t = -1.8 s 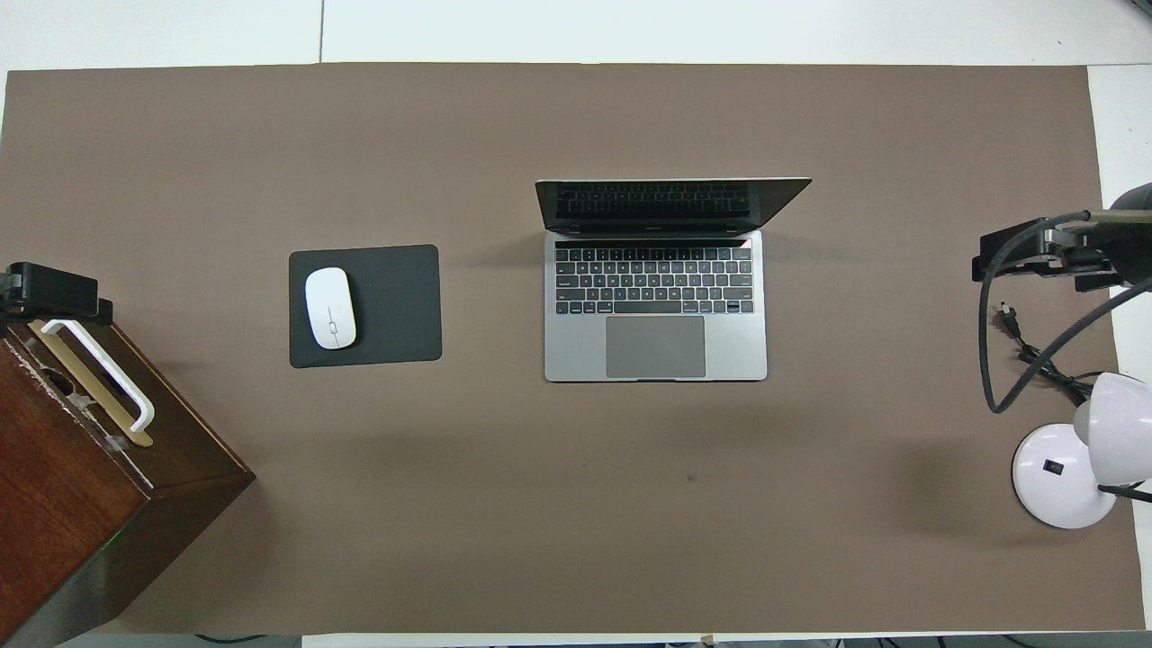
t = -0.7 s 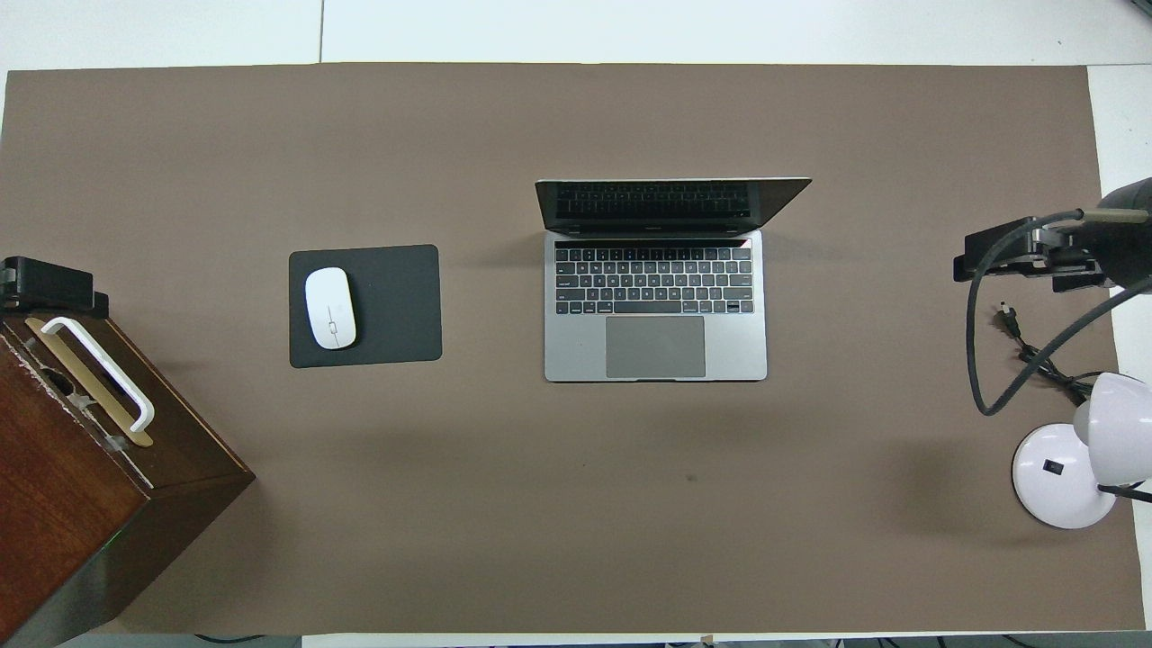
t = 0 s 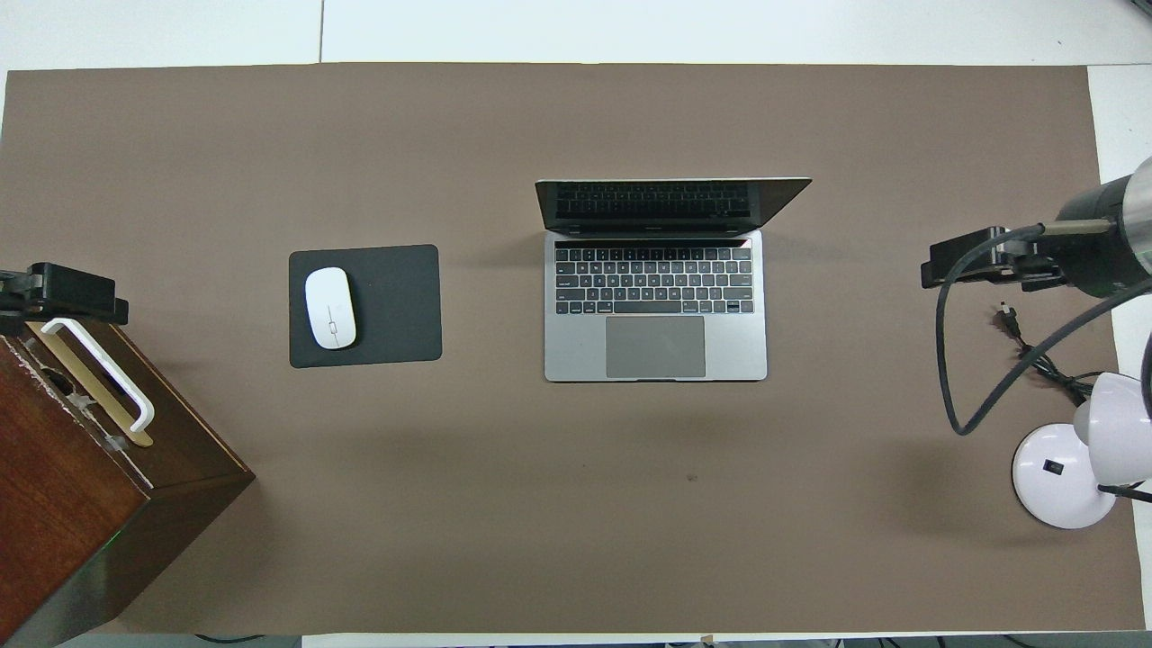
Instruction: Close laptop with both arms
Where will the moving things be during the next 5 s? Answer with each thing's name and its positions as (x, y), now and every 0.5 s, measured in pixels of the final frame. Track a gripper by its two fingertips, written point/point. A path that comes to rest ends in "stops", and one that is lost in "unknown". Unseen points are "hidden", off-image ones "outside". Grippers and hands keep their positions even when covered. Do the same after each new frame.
robot's left gripper: (115, 311)/(13, 323) (77, 310)/(33, 318) (60, 300)/(59, 300) (156, 248)/(155, 248) (307, 253)/(307, 253) (432, 273)/(431, 273) (499, 286)/(499, 286) (535, 319)/(534, 318) (555, 333)/(554, 333) (550, 344)/(549, 344) (558, 347)/(558, 346)
robot's right gripper: (1025, 277)/(932, 273) (969, 245)/(882, 266) (919, 219)/(868, 243) (906, 178)/(856, 207) (860, 131)/(803, 173) (810, 135)/(794, 147) (776, 143)/(775, 143) (750, 144)/(749, 144) (741, 144)/(740, 144) (724, 152)/(723, 152) (724, 154)/(723, 154)

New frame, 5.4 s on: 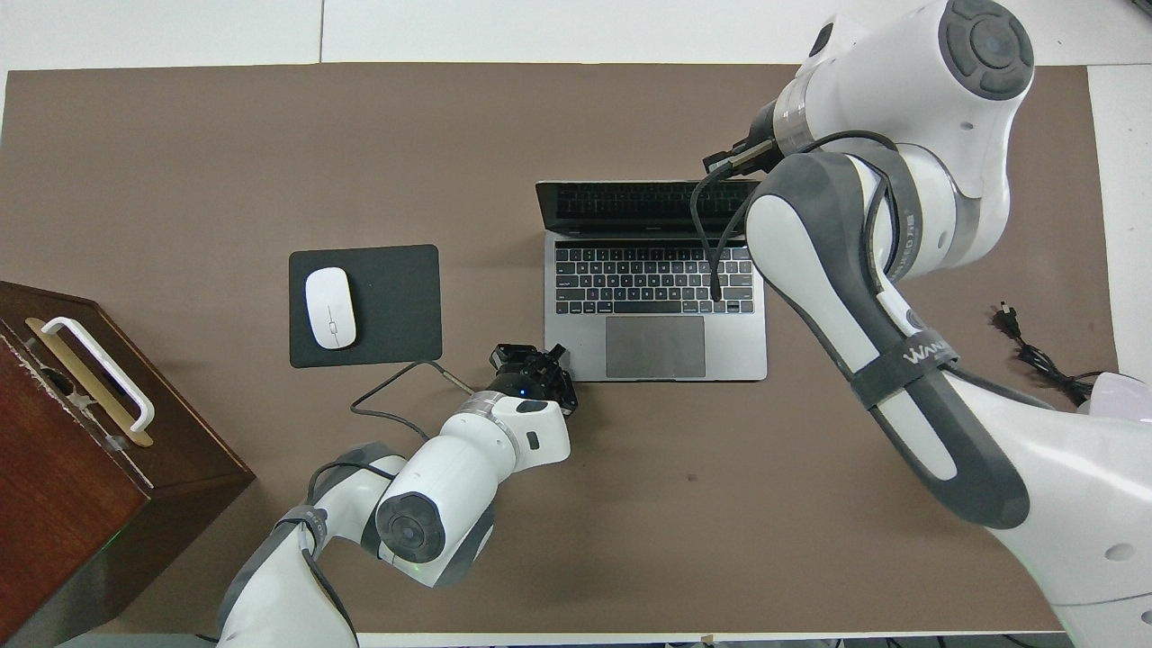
silver laptop: (661, 279) (658, 290) (657, 302) stops
robot's right gripper: (723, 167)/(722, 167) (709, 191)/(708, 191) (712, 226)/(711, 226) (718, 247)/(717, 247) (721, 268)/(721, 268) (720, 288)/(719, 289) (717, 301)/(716, 301) (717, 308)/(716, 308) (717, 312)/(717, 312) (710, 319)/(710, 319) (708, 323)/(707, 324)

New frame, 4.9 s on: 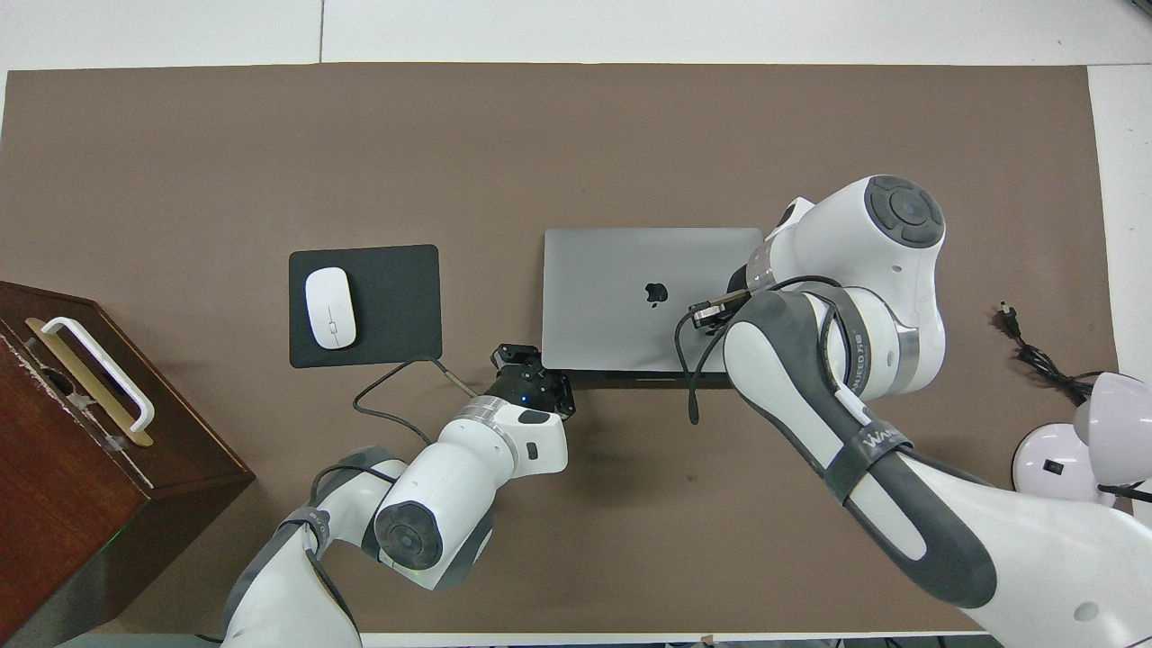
robot's left gripper: (558, 347)/(558, 347) (558, 347)/(558, 347) (558, 347)/(558, 347) (557, 347)/(557, 346) (545, 354)/(545, 354) (499, 372)/(498, 371) (435, 380)/(434, 380) (359, 366)/(358, 366) (284, 355)/(275, 352) (213, 365)/(141, 347) (182, 355)/(89, 337)
robot's right gripper: (708, 323)/(707, 323) (707, 321)/(706, 321) (716, 315)/(715, 316) (752, 287)/(752, 287) (806, 288)/(799, 289) (897, 292)/(842, 304) (966, 298)/(879, 313) (1007, 295)/(919, 304) (1049, 288)/(958, 294) (1101, 283)/(1007, 283) (1099, 275)/(1004, 276)

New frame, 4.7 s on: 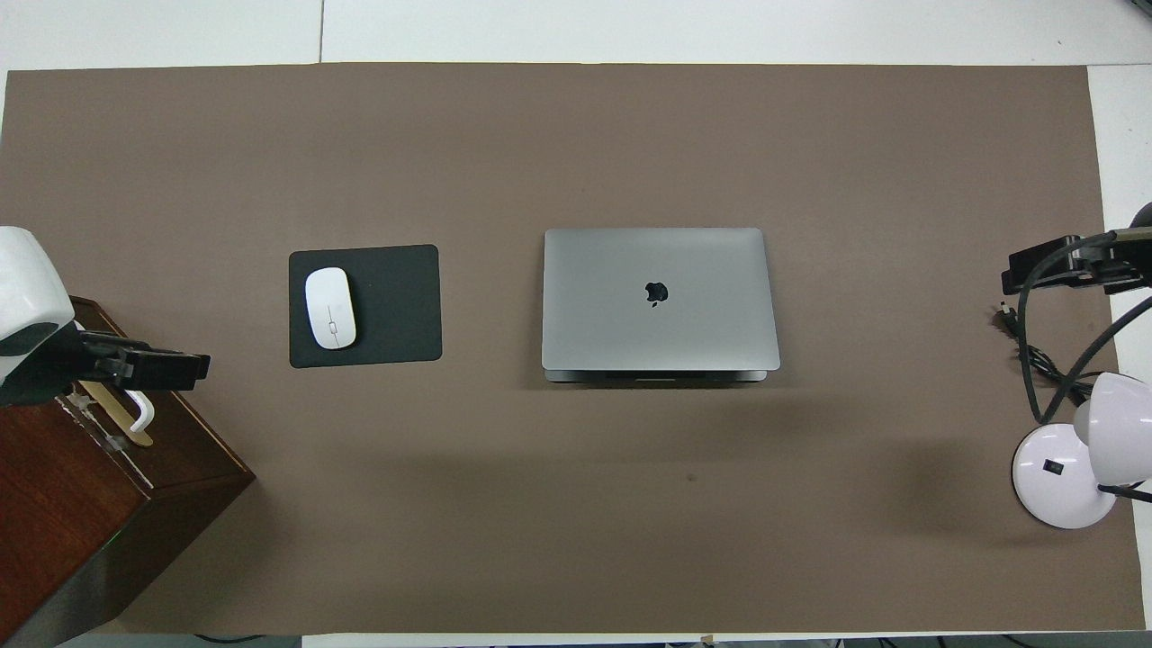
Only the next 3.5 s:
robot's left gripper: (198, 363)/(107, 344) (174, 350)/(79, 331) (109, 363)/(5, 355) (71, 337)/outside (103, 325)/outside (111, 323)/(9, 323) stops
robot's right gripper: (1105, 282)/(1010, 282) (1096, 274)/(1000, 273) (1105, 277)/(1006, 270) (1104, 266)/(1005, 259) stops

